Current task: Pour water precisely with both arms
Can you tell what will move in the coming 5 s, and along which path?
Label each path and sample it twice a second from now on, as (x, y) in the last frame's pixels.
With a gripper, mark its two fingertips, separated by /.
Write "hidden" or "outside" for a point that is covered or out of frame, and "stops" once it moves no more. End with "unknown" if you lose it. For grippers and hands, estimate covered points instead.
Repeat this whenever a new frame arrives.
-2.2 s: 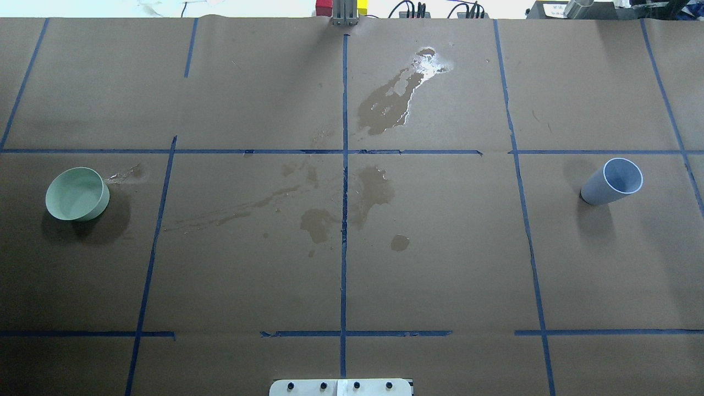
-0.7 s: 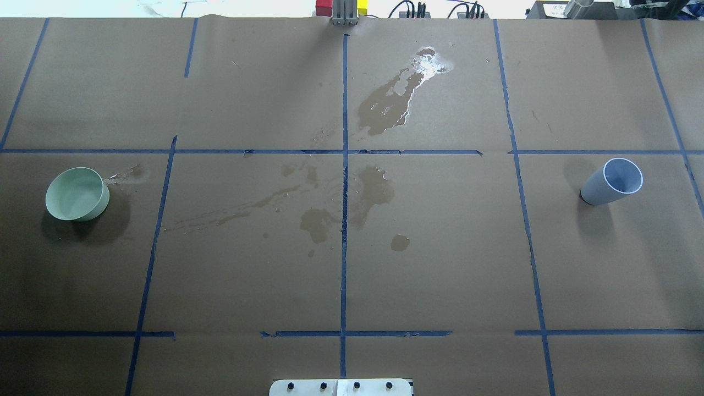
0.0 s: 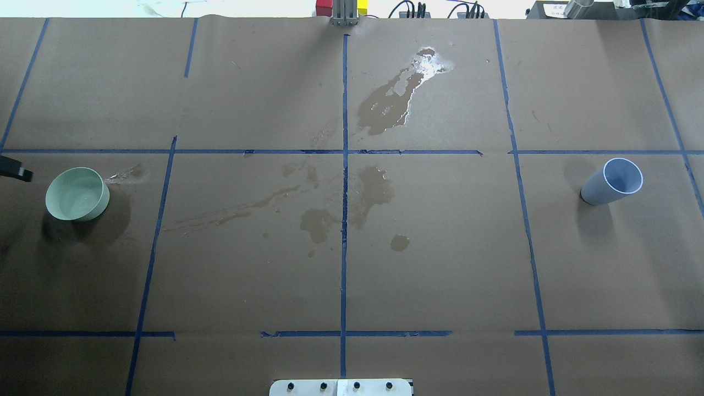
light green bowl: (77, 195) (77, 195) (77, 195) (130, 180) (184, 164) (238, 149) (272, 160) (307, 172) (341, 183) (343, 189) (343, 189)
robot's left gripper: outside/(24, 176) (36, 193)/(71, 191) (63, 200)/(75, 200) (75, 195)/(76, 195) (117, 164)/(118, 164) (215, 158)/(216, 157) (288, 180)/(289, 180) (314, 188)/(315, 187) (317, 195)/(322, 195) (301, 191)/(333, 185) (254, 174)/(294, 167)

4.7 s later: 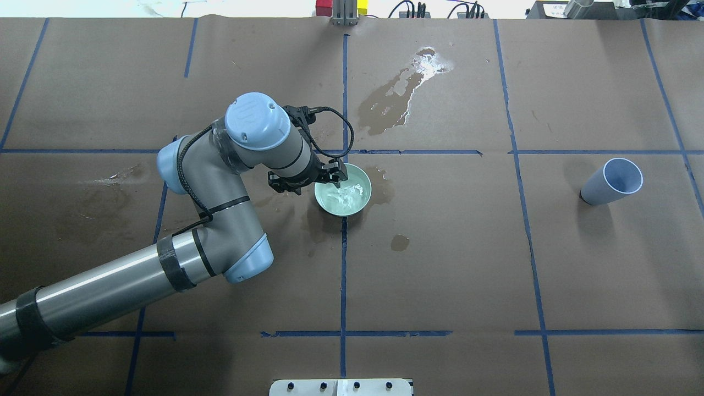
robot's left gripper: (288, 184)/(326, 177) (232, 169)/(273, 164) (209, 168)/(250, 166) stops
robot's right gripper: outside outside (699, 164)/outside (650, 183)/(697, 177) (617, 204)/(660, 198) (595, 210)/(636, 203) (585, 201)/(625, 194) (594, 199)/(634, 193) (586, 194)/(625, 189) (583, 191)/(622, 186) (577, 187)/(615, 182)

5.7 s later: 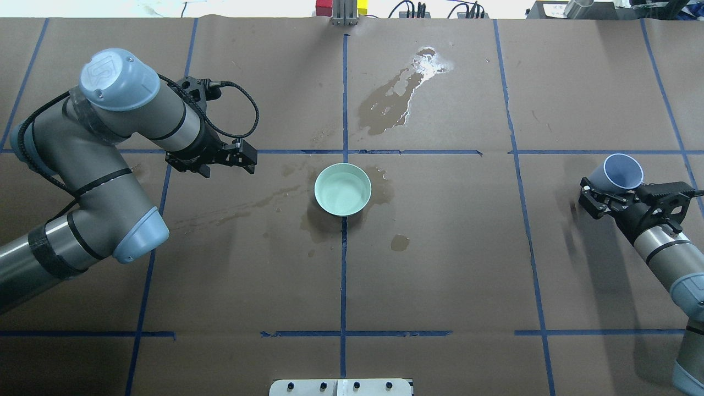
tall blue cup: (612, 178) (612, 177) (614, 167) (558, 150) (502, 132) (450, 127) (417, 148) (406, 160) (401, 165) stops
robot's right gripper: (582, 179)/(621, 175) (585, 175)/(619, 172) (579, 157)/(612, 155) (527, 134)/(561, 128) (480, 121)/(515, 112) (431, 128)/(466, 117) (402, 158)/(435, 145) (397, 168)/(425, 151) (395, 166)/(417, 146) (391, 165)/(409, 144) (393, 169)/(407, 147)

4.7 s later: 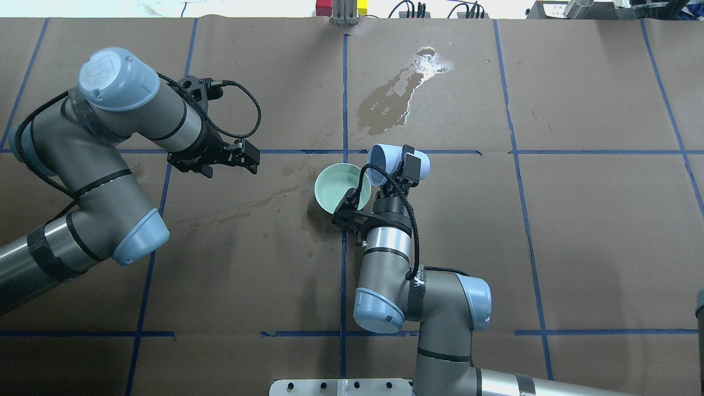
tall blue cup: (398, 166) (398, 169) (398, 171) (398, 171) (397, 169) (394, 168) (392, 166) (390, 162) (389, 158) (394, 152) (413, 142)
robot's right gripper: (391, 167)/(408, 145) (393, 170)/(406, 148) (394, 172)/(404, 150) (395, 171)/(402, 149) (394, 171)/(399, 148) (392, 170)/(395, 147) (390, 168)/(394, 145) (390, 168)/(393, 145) (387, 166)/(395, 141) (378, 158)/(403, 134) (385, 150)/(422, 135)

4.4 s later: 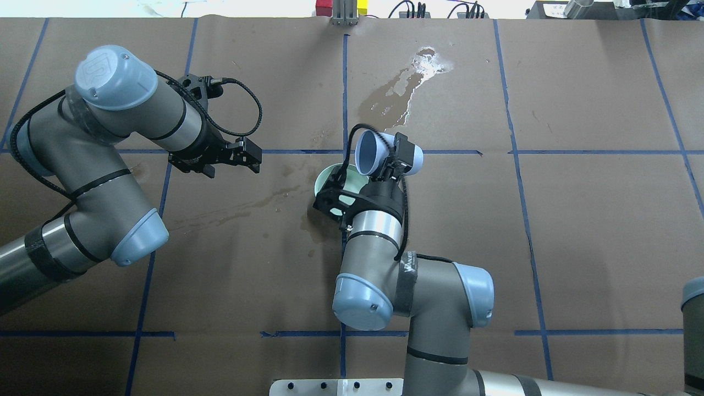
tall blue cup: (388, 155) (407, 145) (427, 134) (524, 150) (572, 160) (591, 167) (611, 175) (614, 176) (614, 178) (608, 181) (609, 182)
robot's right gripper: (382, 160)/(400, 135) (378, 153)/(413, 136) (427, 143)/(466, 131) (506, 151)/(545, 142) (551, 166)/(588, 158) (572, 175)/(606, 167) (584, 177)/(617, 170) (588, 179)/(621, 172) stops

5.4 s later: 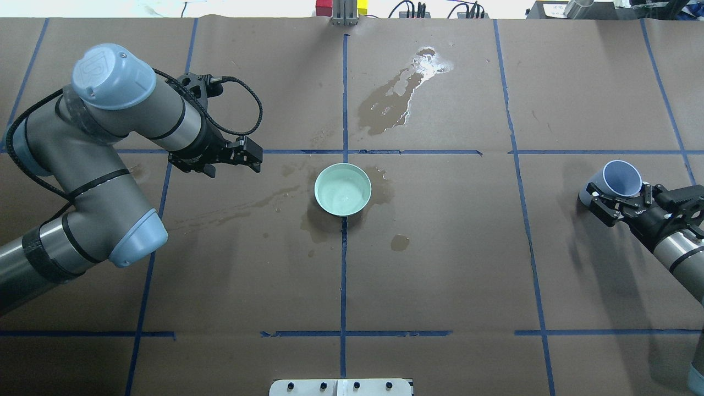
robot's left gripper: (216, 173)/(257, 168) (216, 173)/(257, 168) (217, 173)/(258, 168) (217, 173)/(258, 168) (217, 172)/(259, 167) (222, 172)/(263, 166) (232, 171)/(274, 164) (240, 170)/(282, 163) (254, 174)/(295, 167) (282, 186)/(322, 177) (302, 193)/(334, 184)
robot's right gripper: (588, 184)/(625, 177) (593, 200)/(628, 192) (615, 218)/(646, 208) (641, 230)/(672, 218) (677, 204)/outside outside outside outside outside outside outside

